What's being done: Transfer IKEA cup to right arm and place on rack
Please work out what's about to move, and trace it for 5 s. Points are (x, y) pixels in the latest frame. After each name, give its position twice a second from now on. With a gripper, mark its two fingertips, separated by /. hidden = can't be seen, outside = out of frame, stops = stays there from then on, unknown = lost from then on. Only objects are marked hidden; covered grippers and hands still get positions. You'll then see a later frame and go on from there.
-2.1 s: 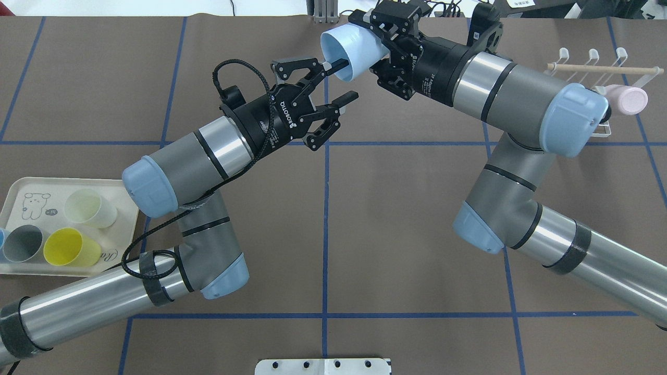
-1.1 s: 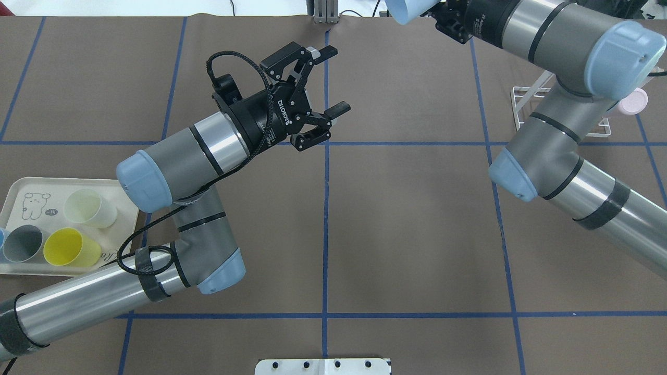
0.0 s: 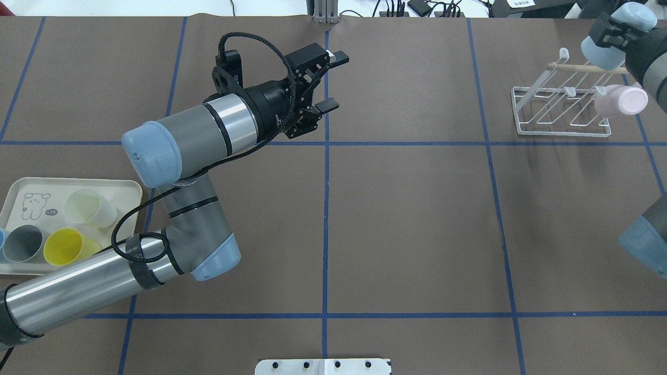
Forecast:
light blue cup: (617, 36) (619, 61) (613, 73) (612, 75) (612, 78) (613, 81) (614, 83) (614, 85) (611, 88) (591, 106) (591, 106)
robot's left gripper: (336, 100)/(346, 58) (322, 104)/(344, 69) (314, 110)/(338, 76) stops
robot's right gripper: (601, 20)/(638, 27) (602, 50)/(640, 52) (596, 61)/(634, 61) (594, 66)/(630, 66) (595, 67)/(631, 67) (598, 70)/(635, 69) (601, 73)/(638, 73) (601, 75)/(637, 74) (600, 76)/(636, 76) (593, 77)/(642, 76) (591, 69)/(639, 69)

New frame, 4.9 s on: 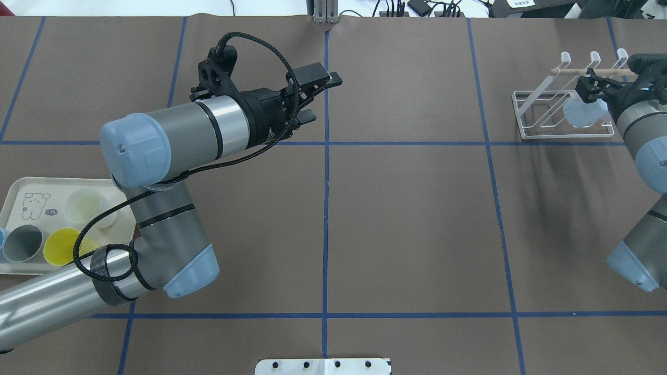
robot's left gripper: (314, 112)/(338, 79) (279, 122)/(304, 93) (188, 141)/(218, 127) (91, 167)/(124, 166) (60, 182)/(97, 193) (51, 190)/(84, 209) (49, 194)/(80, 213) (56, 195)/(81, 211) (65, 195)/(85, 207) (69, 197)/(82, 205) (72, 197)/(84, 204)
robot's right gripper: (591, 72)/(639, 72) (606, 57)/(653, 59) (582, 65)/(621, 72) (529, 65)/(560, 83) (493, 72)/(521, 96) (478, 76)/(505, 102) (471, 81)/(499, 107) stops

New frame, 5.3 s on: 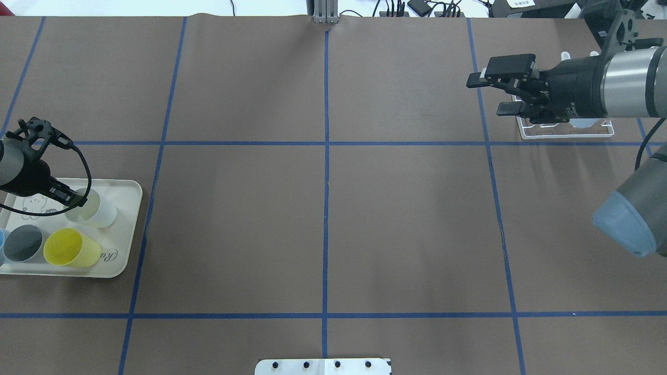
off-white cup: (92, 209) (92, 209) (92, 209) (92, 209) (89, 201) (73, 165) (108, 106) (160, 69) (202, 51) (244, 32) (278, 20)
robot's left gripper: (73, 196)/(85, 204) (74, 195)/(85, 202) (74, 195)/(83, 200) (75, 195)/(82, 200) (78, 195)/(79, 195) (52, 160)/(53, 161) (76, 93)/(77, 93) (151, 78)/(152, 77) (206, 78)/(206, 77) (253, 57)/(253, 55) (273, 46)/(272, 44)
robot's right gripper: (469, 83)/(496, 109) (469, 83)/(496, 108) (469, 83)/(497, 109) (469, 83)/(497, 109) (469, 83)/(497, 108) (469, 82)/(497, 108) (469, 80)/(496, 107) (461, 65)/(486, 95) (451, 31)/(473, 70) (433, 10)/(448, 56) (407, 19)/(416, 64)

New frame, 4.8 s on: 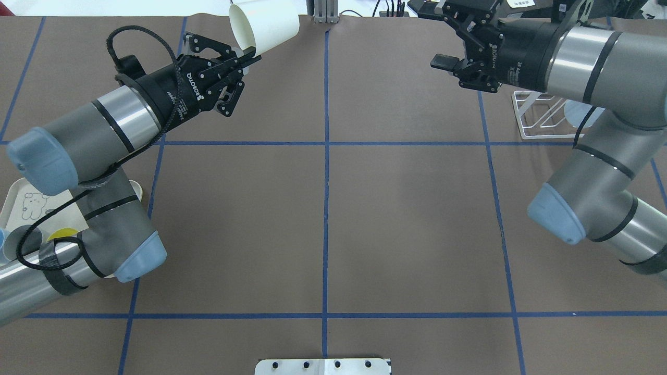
off-white cup: (266, 23) (291, 17) (314, 16) (332, 27) (345, 40) (351, 43) (357, 46) (360, 48) (357, 50) (364, 41) (392, 33)
robot's left gripper: (259, 52)/(259, 50) (291, 42)/(291, 40) (310, 44)/(310, 42) (329, 59)/(328, 58) (344, 71)/(343, 69) (350, 72)/(349, 71) (354, 76)/(353, 74) (358, 78)/(357, 77) (358, 80)/(355, 75) (359, 102)/(338, 55) (355, 105)/(336, 54)
robot's right gripper: (420, 13)/(432, 59) (388, 18)/(397, 65) (362, 7)/(370, 57) (360, 6)/(368, 56) (360, 7)/(368, 56) (360, 7)/(368, 56) (360, 8)/(368, 56) (360, 8)/(368, 56) (358, 16)/(365, 50) (364, 7)/(370, 42) outside/(400, 28)

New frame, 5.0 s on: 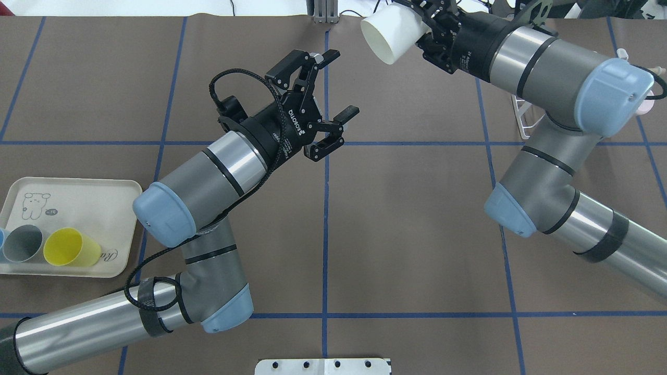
off-white cup: (395, 32) (462, 41) (536, 50) (587, 73) (592, 81) (584, 90) (579, 93) (577, 95) (576, 96) (575, 99) (564, 113)
robot's left gripper: (354, 105)/(337, 54) (341, 108)/(338, 65) (329, 109)/(339, 71) (302, 119)/(323, 85) (285, 124)/(307, 92) (282, 126)/(304, 94) stops
robot's right gripper: outside/(405, 29) (461, 12)/(481, 31) (533, 29)/(564, 41) (581, 56)/(617, 61) (582, 65)/(617, 69) (573, 74)/(608, 78) (567, 76)/(601, 79) (566, 77)/(600, 81) (565, 80)/(599, 84) (564, 84)/(597, 87) (557, 87)/(604, 91)

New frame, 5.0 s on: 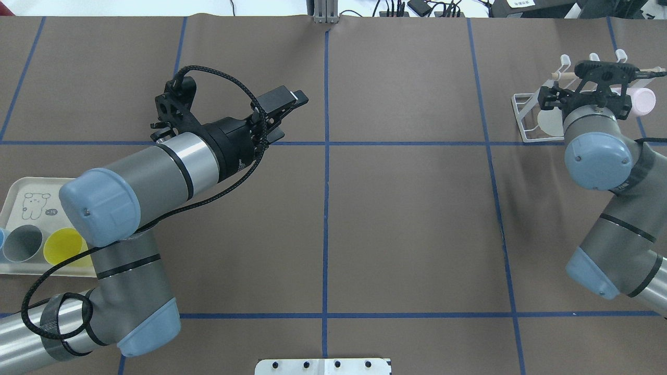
robot's left gripper: (282, 129)/(303, 97) (274, 119)/(296, 86) (192, 110)/(222, 87) (58, 135)/(94, 132) outside/(17, 199) outside outside outside outside outside outside
robot's right gripper: (556, 87)/(603, 91) (544, 77)/(592, 82) (527, 63)/(577, 69) (466, 62)/(513, 74) (432, 64)/(477, 82) (418, 74)/(462, 93) stops

